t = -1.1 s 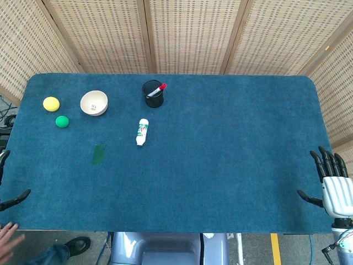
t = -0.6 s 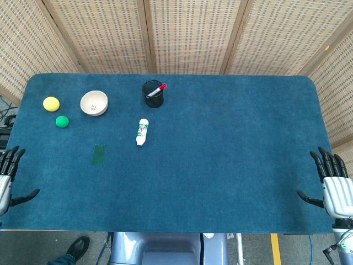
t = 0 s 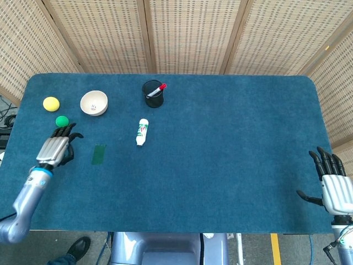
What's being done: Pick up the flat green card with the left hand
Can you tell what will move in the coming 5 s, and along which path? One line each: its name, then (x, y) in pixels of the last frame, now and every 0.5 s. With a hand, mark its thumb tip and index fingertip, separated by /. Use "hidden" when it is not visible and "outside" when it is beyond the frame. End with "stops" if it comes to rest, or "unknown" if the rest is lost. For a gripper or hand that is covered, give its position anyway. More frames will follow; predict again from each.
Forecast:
left robot hand: (72, 155)/(83, 137) (91, 152)/(99, 137) (97, 153)/(103, 141) (98, 153)/(104, 142) (97, 155)/(102, 146) (95, 156)/(100, 149) (97, 155)/(100, 147) (99, 152)/(101, 146) stops

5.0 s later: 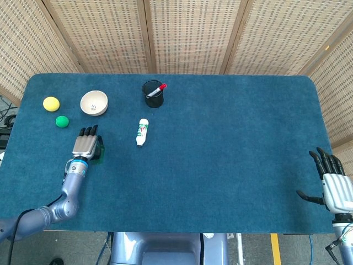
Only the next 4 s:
flat green card: (98, 155) (98, 155) (98, 155) (98, 155) (99, 157) (102, 161) (91, 147) (47, 110) (17, 139)
left robot hand: (100, 150)/(102, 145) (101, 150)/(101, 146) (101, 150)/(101, 146) (100, 150)/(101, 146) (100, 152)/(101, 149) (102, 155)/(103, 152) (89, 152)/(88, 142) (52, 157)/(40, 114) (30, 177)/(10, 135)

